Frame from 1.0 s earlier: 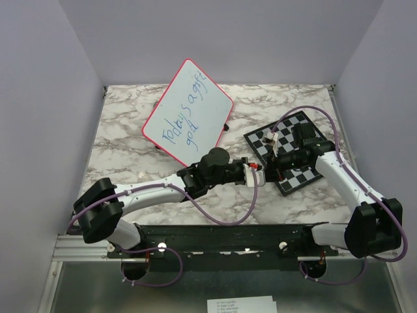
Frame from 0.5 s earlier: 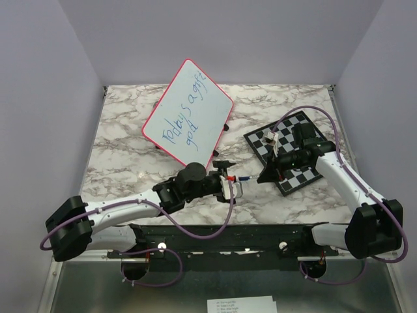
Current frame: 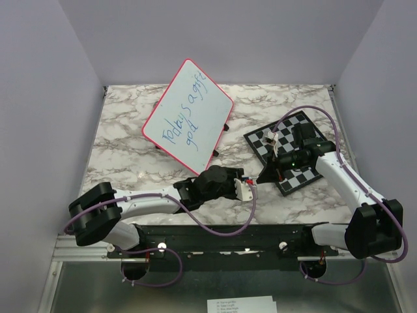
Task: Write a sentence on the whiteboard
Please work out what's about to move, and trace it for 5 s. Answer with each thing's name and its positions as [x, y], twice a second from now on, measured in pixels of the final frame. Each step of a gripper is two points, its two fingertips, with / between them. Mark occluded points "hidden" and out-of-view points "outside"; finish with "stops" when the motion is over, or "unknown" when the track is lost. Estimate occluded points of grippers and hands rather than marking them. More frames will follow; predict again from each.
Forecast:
marker pen with blue cap: [256, 177] [256, 177] hidden hidden [255, 175] hidden hidden hidden hidden [235, 189] [235, 189]
robot's left gripper: [243, 171]/[245, 186] [246, 178]/[246, 178] [250, 178]/[250, 178] [254, 175]/[254, 176] [251, 166]/[256, 185] [252, 170]/[254, 183] [253, 176]/[253, 176] [237, 193]/[237, 193] [231, 188]/[234, 197] [219, 153]/[235, 170] [174, 138]/[194, 149]
robot's right gripper: [257, 180]/[257, 179] [257, 180]/[257, 179] [258, 179]/[259, 178] [262, 176]/[262, 175] [256, 179]/[256, 178] [256, 179]/[256, 178] [256, 180]/[256, 177] [268, 171]/[279, 157] [270, 168]/[282, 156] [275, 165]/[290, 151] [296, 135]/[321, 130]

